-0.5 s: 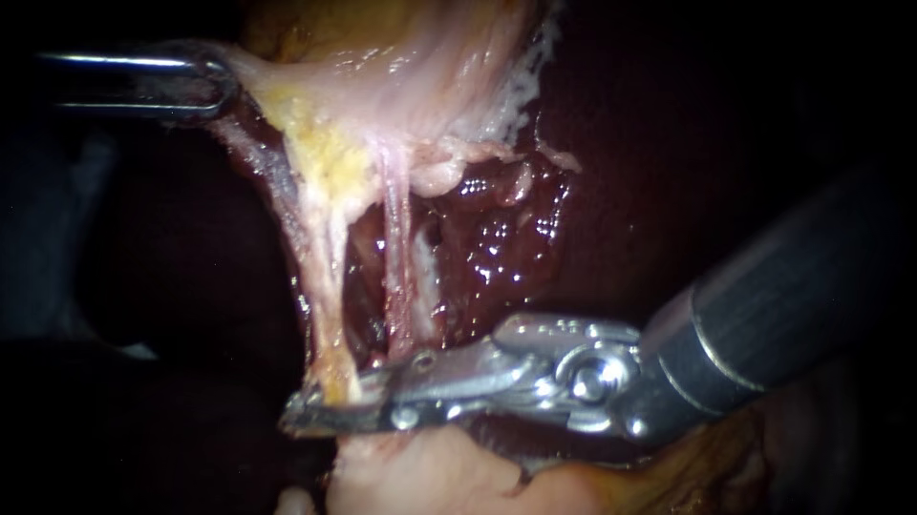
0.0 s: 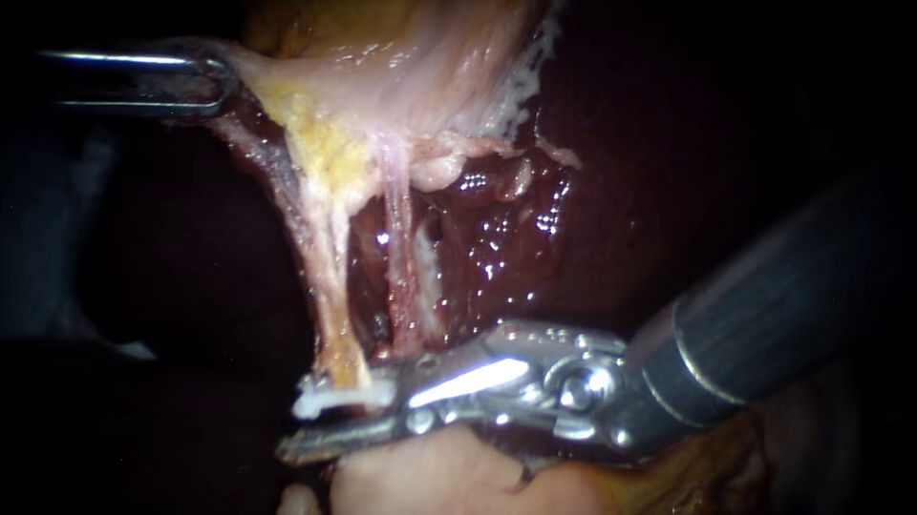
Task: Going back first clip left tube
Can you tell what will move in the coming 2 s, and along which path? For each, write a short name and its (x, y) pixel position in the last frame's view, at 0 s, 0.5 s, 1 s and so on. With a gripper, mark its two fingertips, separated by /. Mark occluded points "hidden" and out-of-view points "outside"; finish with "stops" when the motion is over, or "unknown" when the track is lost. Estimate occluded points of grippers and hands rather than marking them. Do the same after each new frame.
white surgical clip: (344, 398) (344, 353) (345, 356) (345, 356) (366, 364)
gallbladder with two tubes: (380, 104) (381, 99) (381, 99) (381, 99) (404, 107)
left gripper: (232, 76)/(228, 96) (232, 74)/(228, 94) (232, 76)/(228, 96) (233, 77)/(229, 97) (283, 100)/(278, 120)
right gripper: (302, 383)/(279, 454) (340, 306)/(317, 388) (481, 276)/(483, 369) (535, 257)/(538, 356) (548, 252)/(551, 351)

